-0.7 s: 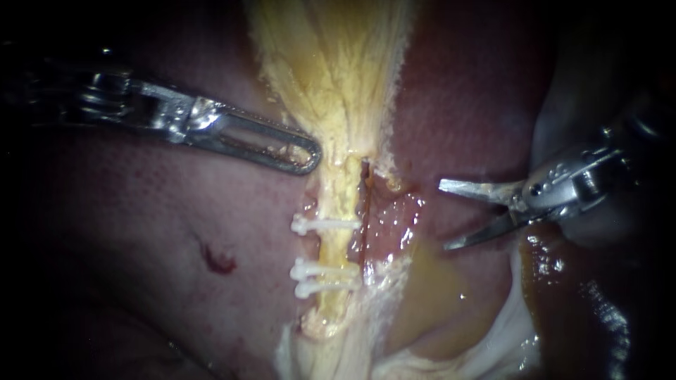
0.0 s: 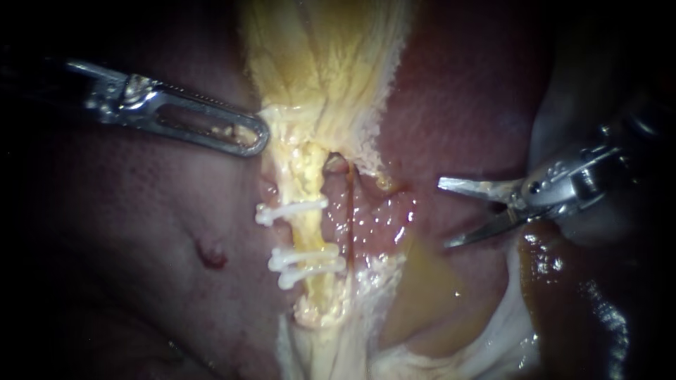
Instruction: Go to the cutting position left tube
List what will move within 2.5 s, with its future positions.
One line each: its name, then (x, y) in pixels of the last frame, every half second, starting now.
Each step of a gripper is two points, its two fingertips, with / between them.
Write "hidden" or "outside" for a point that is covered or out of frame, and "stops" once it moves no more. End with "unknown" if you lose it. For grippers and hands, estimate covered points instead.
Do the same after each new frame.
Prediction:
left gripper: (268, 134)/(264, 142) (278, 142)/(274, 151) (280, 145)/(276, 153) (283, 147)/(278, 155) (286, 148)/(282, 157) (292, 149)/(287, 157)
right gripper: (439, 183)/(444, 246) (372, 215)/(370, 278) (352, 221)/(349, 280) (332, 226)/(328, 282) (306, 230)/(302, 285) (272, 233)/(268, 286)

